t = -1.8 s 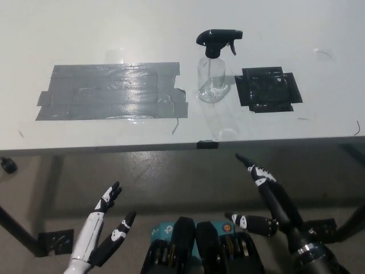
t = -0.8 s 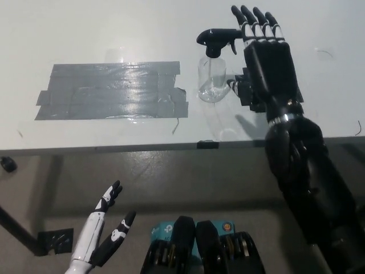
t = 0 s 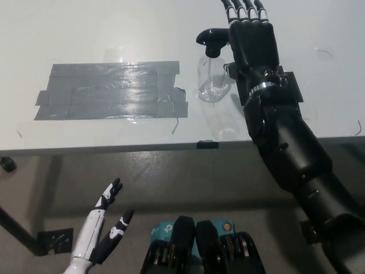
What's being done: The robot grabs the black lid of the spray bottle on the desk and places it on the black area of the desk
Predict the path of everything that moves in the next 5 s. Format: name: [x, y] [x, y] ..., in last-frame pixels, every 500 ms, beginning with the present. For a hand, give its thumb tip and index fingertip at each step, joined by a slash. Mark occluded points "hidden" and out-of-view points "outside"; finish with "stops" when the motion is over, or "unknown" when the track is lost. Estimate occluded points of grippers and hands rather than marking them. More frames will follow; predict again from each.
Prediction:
black spray lid with tube: [217, 42] [217, 42] [217, 42] [217, 42] [217, 42] [217, 41] [216, 40] [212, 36] [215, 9] hidden hidden
left robot hand: [132, 210]/[118, 179] [132, 207]/[118, 176] [133, 206]/[118, 175] [134, 205]/[118, 173] [136, 204]/[120, 172] [136, 202]/[121, 170] [138, 201]/[123, 168] stops
right robot hand: [224, 66]/[221, 0] [224, 57]/[222, 0] [226, 55]/[225, 0] [229, 57]/[228, 0] [229, 55]/[230, 0] [228, 53]/[229, 0] [226, 49]/[222, 15] [222, 40]/[217, 19] [228, 11]/[223, 4] outside [300, 0]/[299, 0]

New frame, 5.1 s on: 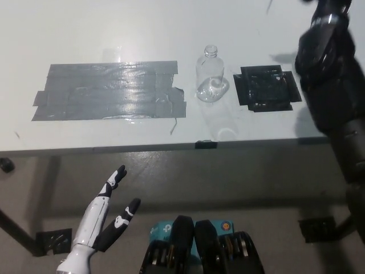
black spray lid with tube: hidden hidden [267, 73] [269, 77] [266, 85] [245, 134] [155, 198] hidden hidden hidden hidden
left robot hand: [138, 199]/[124, 166] [138, 199]/[123, 166] [138, 198]/[123, 164] [138, 196]/[124, 162] [139, 196]/[124, 162] [141, 196]/[123, 162] [141, 196]/[124, 161] [140, 192]/[124, 158] [134, 195]/[122, 163] [131, 209]/[120, 178] [130, 214]/[120, 184]
right robot hand: [300, 0]/[299, 0] [268, 43]/[279, 16] [252, 71]/[270, 27] [257, 75]/[273, 30] [263, 65]/[280, 18] [274, 44]/[298, 0] [272, 32]/[297, 0] [259, 49]/[294, 0] [254, 143]/[274, 79] [249, 190]/[261, 137] [246, 210]/[254, 163]

